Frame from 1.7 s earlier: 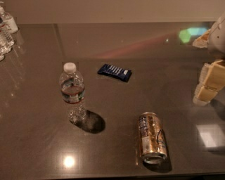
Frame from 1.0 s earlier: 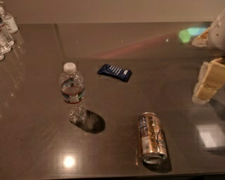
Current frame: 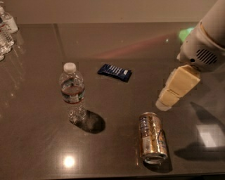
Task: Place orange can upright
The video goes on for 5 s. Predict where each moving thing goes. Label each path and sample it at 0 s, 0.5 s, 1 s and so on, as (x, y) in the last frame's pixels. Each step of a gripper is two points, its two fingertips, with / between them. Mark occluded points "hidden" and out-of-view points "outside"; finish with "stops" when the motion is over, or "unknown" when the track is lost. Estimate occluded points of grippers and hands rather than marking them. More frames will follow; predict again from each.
orange can: (153, 138) (152, 138) (152, 138) (152, 138) (152, 138) (152, 138) (153, 138) (154, 137) (157, 136) (159, 134) (164, 123)
robot gripper with yellow fingers: (161, 107)/(178, 57) (139, 112)/(171, 66) (127, 114)/(167, 73) (121, 115)/(165, 78) (119, 119)/(169, 88) (119, 126)/(176, 101) (120, 132)/(182, 113) (127, 136)/(183, 125) (141, 140)/(171, 135) (143, 138)/(171, 134) (147, 127)/(173, 121)

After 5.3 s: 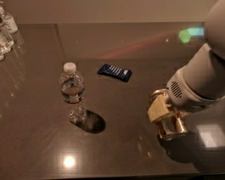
orange can: (167, 114) (171, 105) (174, 95) (175, 90) (175, 88) (176, 89) (176, 89) (175, 90) (173, 90) (174, 92) (173, 96)
robot gripper with yellow fingers: (151, 118)/(174, 111) (155, 108)/(174, 101) (159, 98)/(174, 91) (161, 92)/(174, 85) (162, 90)/(175, 82) (163, 92)/(177, 82) (163, 94)/(178, 82) (162, 95)/(177, 83) (160, 96)/(177, 83) (161, 98)/(178, 85) (160, 100)/(178, 88)

